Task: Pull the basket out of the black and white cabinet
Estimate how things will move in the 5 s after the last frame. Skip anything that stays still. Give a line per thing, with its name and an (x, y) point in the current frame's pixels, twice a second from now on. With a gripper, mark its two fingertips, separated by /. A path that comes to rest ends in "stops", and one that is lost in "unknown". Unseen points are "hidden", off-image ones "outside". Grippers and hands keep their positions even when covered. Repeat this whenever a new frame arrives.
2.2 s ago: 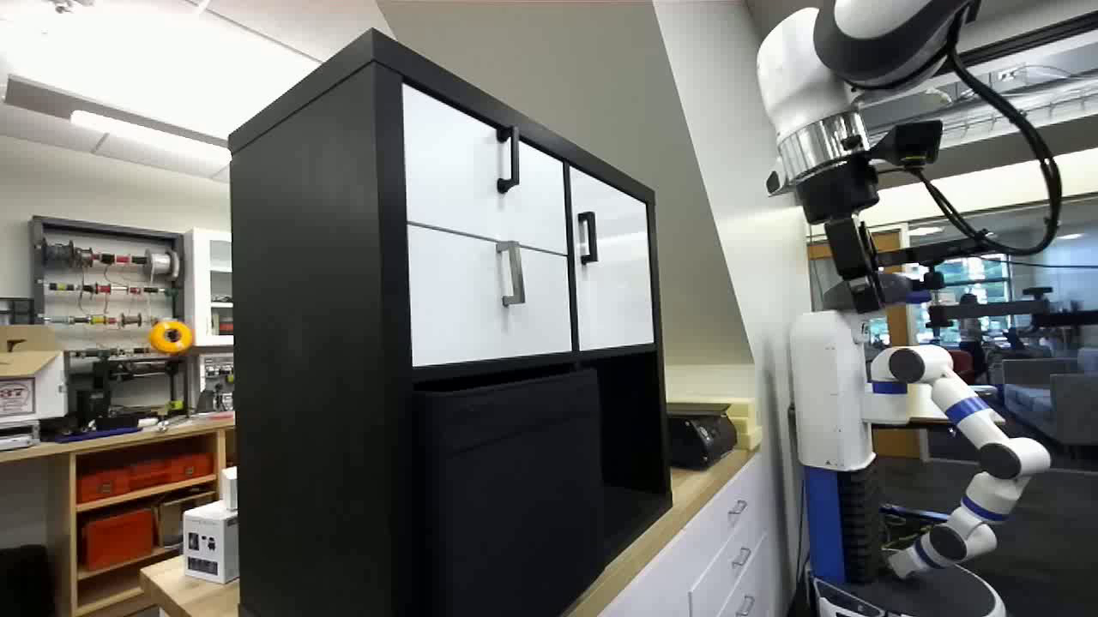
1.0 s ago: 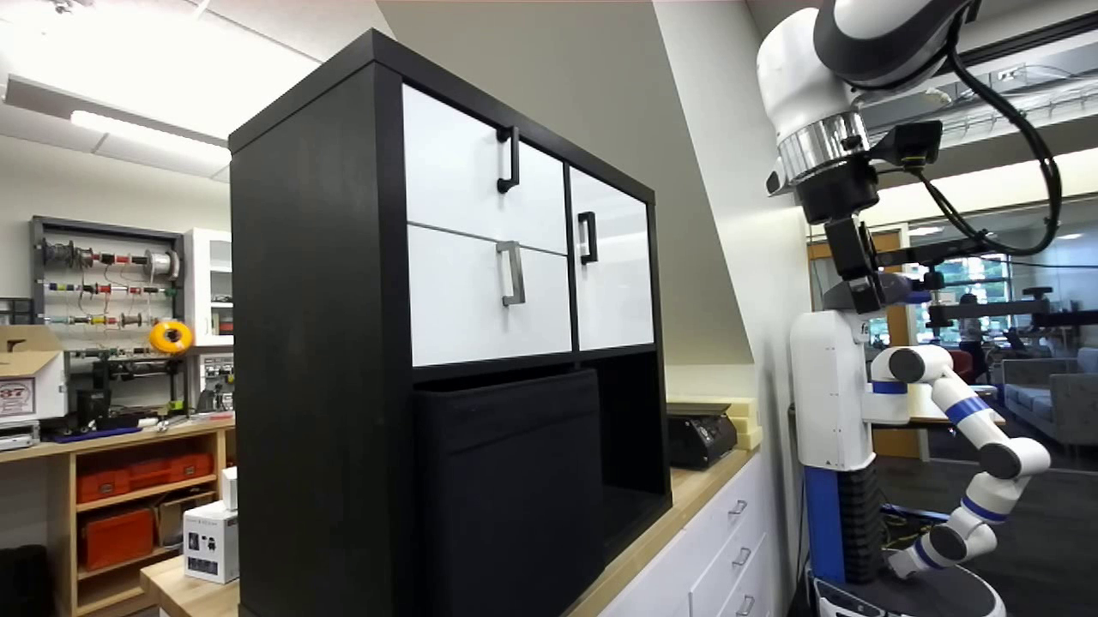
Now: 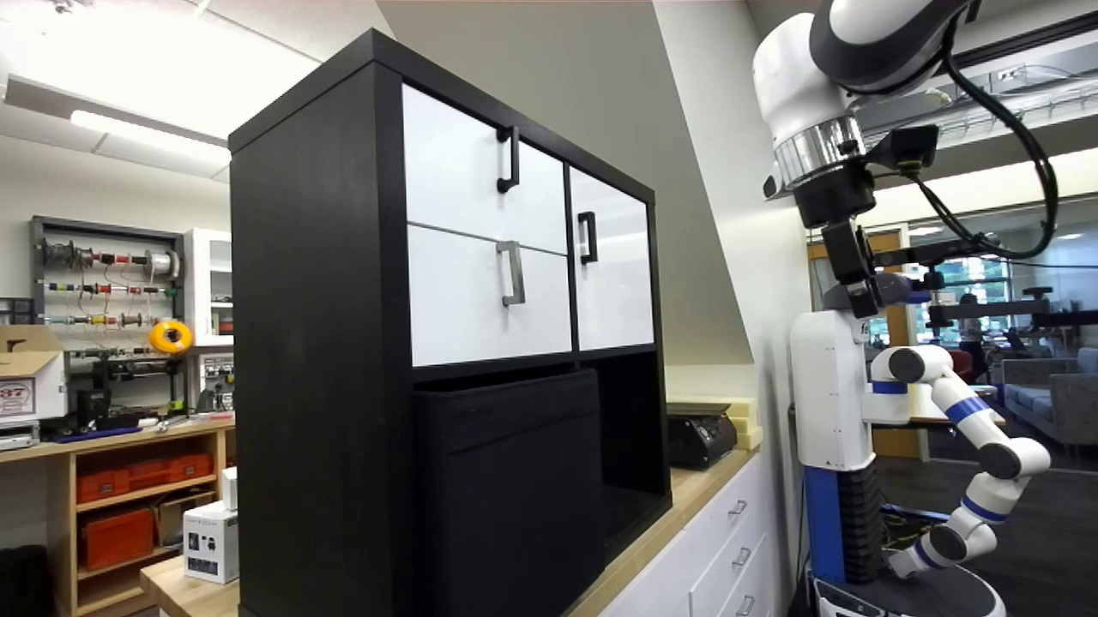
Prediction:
gripper: (872, 307)/(866, 315) (834, 322)/(830, 333) (754, 335)/(749, 345) (683, 344)/(679, 357) (622, 354)/(626, 370) (586, 341)/(601, 361) (574, 352)/(597, 375) (570, 382)/(601, 408) (563, 393)/(593, 418) (563, 348)/(597, 377) (556, 372)/(592, 403)

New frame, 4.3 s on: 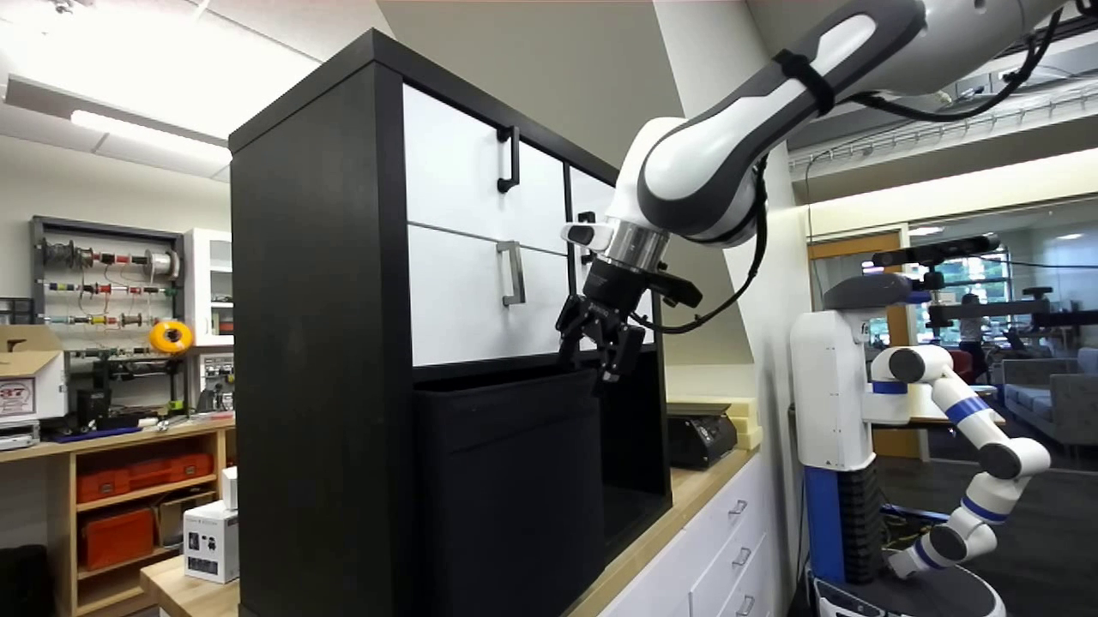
black fabric basket: (506, 494) (506, 494) (506, 494) (506, 494) (509, 494) (522, 495) (542, 497) (557, 498) (563, 499) stops
gripper: (563, 365)/(596, 394) (561, 355)/(597, 385) (547, 385)/(583, 417) (548, 396)/(571, 417) (557, 401)/(563, 407) (580, 404)/(585, 409) (627, 410)/(633, 415) (664, 417)/(671, 422) (677, 419)/(685, 424) (690, 405)/(719, 424) (716, 388)/(767, 418)

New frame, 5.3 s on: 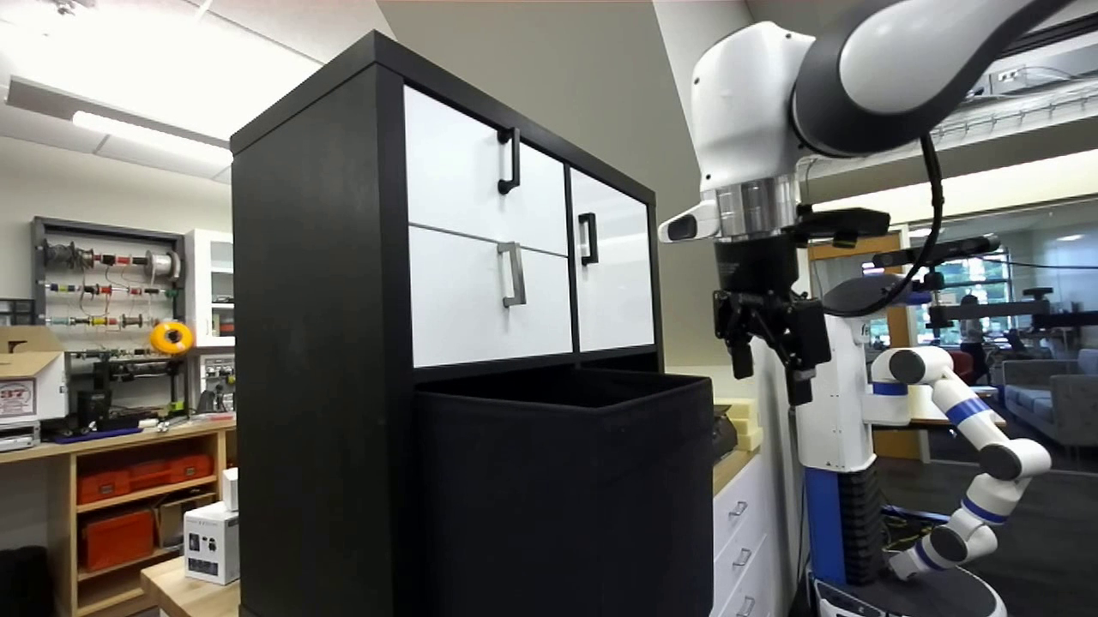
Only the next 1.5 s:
gripper: (744, 376)/(796, 400) (765, 310)/(803, 314) (738, 321)/(744, 306) (708, 327)/(705, 315)

